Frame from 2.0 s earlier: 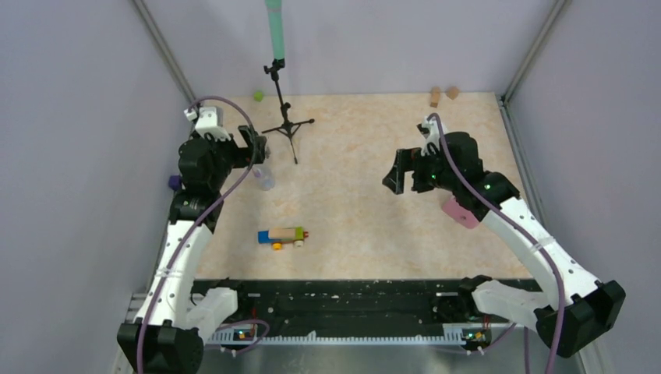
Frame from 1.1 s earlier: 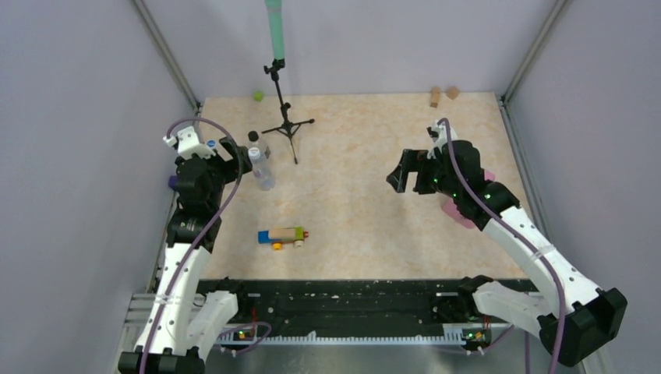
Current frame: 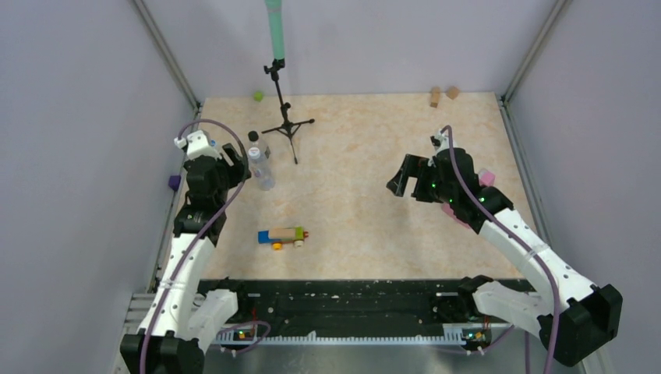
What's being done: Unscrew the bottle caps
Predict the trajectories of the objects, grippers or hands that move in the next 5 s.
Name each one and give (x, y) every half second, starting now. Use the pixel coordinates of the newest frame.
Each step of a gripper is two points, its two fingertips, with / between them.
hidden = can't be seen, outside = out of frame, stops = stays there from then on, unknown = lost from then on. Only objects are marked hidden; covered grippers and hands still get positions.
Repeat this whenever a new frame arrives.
clear bottle with white cap: (262, 170) (262, 170) (262, 170) (303, 164) (351, 170) (371, 214) (379, 244) stops
small clear bottle with black cap: (259, 146) (259, 146) (259, 146) (239, 122) (212, 102) (203, 107) (209, 109) (206, 116) (203, 125) hidden (200, 124)
robot's left gripper: (219, 169)/(243, 159) (235, 158)/(259, 152) (243, 154)/(260, 151) (251, 153)/(256, 153) (264, 152)/(264, 152) (260, 157)/(271, 158) (256, 154)/(274, 155) (213, 104)/(244, 96) (177, 115)/(203, 97) (190, 135)/(210, 117) (190, 135)/(207, 116)
robot's right gripper: (388, 184)/(415, 188) (389, 185)/(416, 189) (389, 187)/(417, 190) (389, 187)/(417, 190) (388, 198)/(414, 200) (383, 205)/(409, 208) (380, 206)/(405, 209) (379, 203)/(404, 204) (372, 208)/(397, 207) (366, 207)/(390, 205) (365, 204)/(388, 201)

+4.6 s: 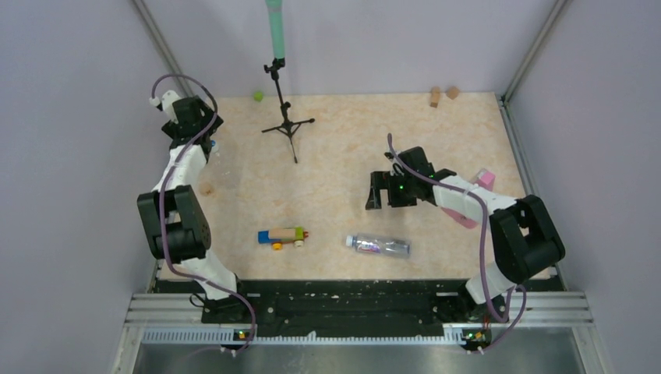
small clear bottle with black cap: hidden (200, 124) (200, 124) (204, 129) (209, 135) (213, 140) stops
robot's left gripper: (191, 136)/(211, 118) (187, 131)/(204, 112) (191, 126)/(204, 108) (197, 135)/(208, 118) (203, 134)/(210, 125) (214, 149)/(222, 139) (210, 157)/(222, 142) (184, 147)/(201, 129) (170, 154)/(189, 132) (174, 150)/(196, 129) (228, 137)/(249, 128)
robot's right gripper: (366, 207)/(390, 205) (364, 204)/(387, 201) (363, 205)/(386, 202) (364, 205)/(388, 202) (364, 205)/(388, 203) (366, 206)/(390, 204) (370, 212)/(394, 210) (370, 220)/(390, 211) (370, 238)/(381, 217) (365, 253)/(371, 229) (359, 240)/(363, 227)

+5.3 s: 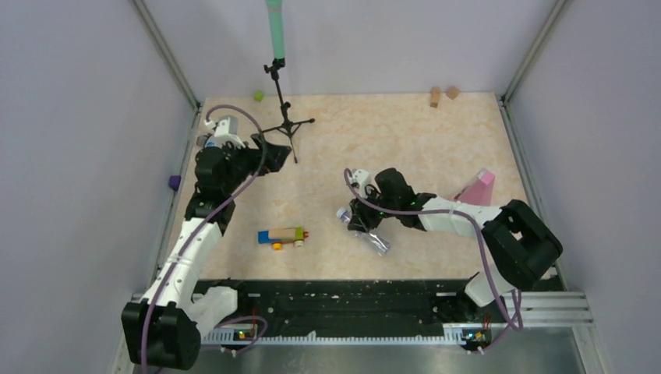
clear bottle with white cap: (365, 231) (358, 194) (359, 190) (357, 187) (357, 192) (351, 203) (351, 218) (350, 225) (347, 222) (344, 225) (331, 221)
robot's left gripper: (268, 149)/(289, 146) (304, 179)/(318, 181) (341, 202)/(354, 204) (360, 201)/(367, 204) (356, 205)/(364, 208) (343, 219)/(352, 228) (338, 222)/(348, 235) (344, 211)/(360, 226) (349, 213)/(363, 225) (352, 219)/(359, 226) (329, 207)/(338, 215)
robot's right gripper: (348, 226)/(353, 219) (350, 178)/(357, 178) (357, 172)/(363, 175) (354, 170)/(358, 172) (353, 175)/(362, 178) (356, 181)/(366, 184) (353, 192)/(359, 193) (357, 197)/(362, 200) (357, 195)/(362, 198) (357, 199)/(365, 202) (373, 199)/(391, 201)

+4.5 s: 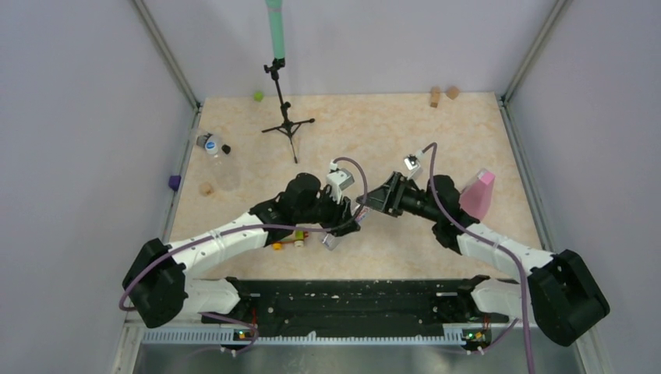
clear bottle with white cap: (344, 225) (331, 221) (322, 217) (321, 215) (323, 219) (323, 221) stops
robot's left gripper: (352, 220)/(359, 226) (329, 207)/(338, 215) (323, 210)/(330, 220) (326, 209)/(330, 222) (330, 215)/(332, 229) (331, 218)/(333, 231) (329, 220)/(331, 233) (330, 219)/(332, 232) (330, 220)/(331, 234) (330, 225)/(331, 238) (328, 219)/(330, 232)
robot's right gripper: (357, 199)/(365, 202) (372, 199)/(391, 200) (375, 207)/(392, 209) (364, 211)/(373, 211) (359, 215)/(365, 216) (357, 218)/(361, 219) (356, 220)/(359, 221) (355, 221)/(358, 222) (353, 224)/(356, 222) (354, 228)/(355, 220) (354, 233)/(359, 219)

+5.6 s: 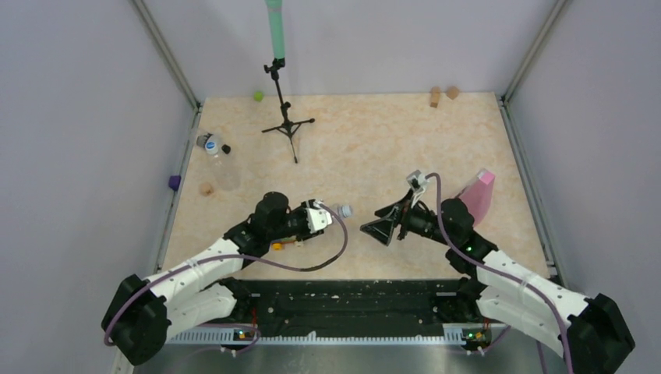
robot's right gripper: (361, 226)/(374, 212) (365, 213)/(381, 214) (356, 217)/(366, 222) (353, 216)/(359, 221) (350, 223)/(354, 226) (350, 226)/(354, 227) (351, 229)/(354, 224) (348, 226)/(353, 217) (354, 225)/(359, 217) (358, 216)/(365, 213) (353, 212)/(359, 211)

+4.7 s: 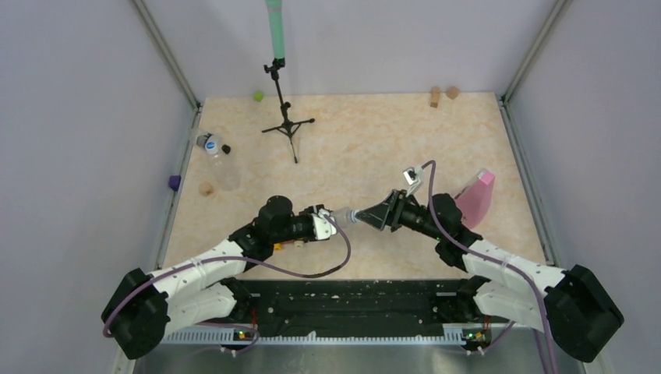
robot's right gripper: (357, 213)/(364, 212) (353, 212)/(356, 212) (352, 218)/(355, 216) (350, 223)/(353, 217) (351, 229)/(358, 217) (359, 222)/(366, 214) (356, 219)/(363, 218) (354, 214)/(358, 215) (353, 218)/(356, 217) (354, 223)/(357, 218) (349, 229)/(351, 218)

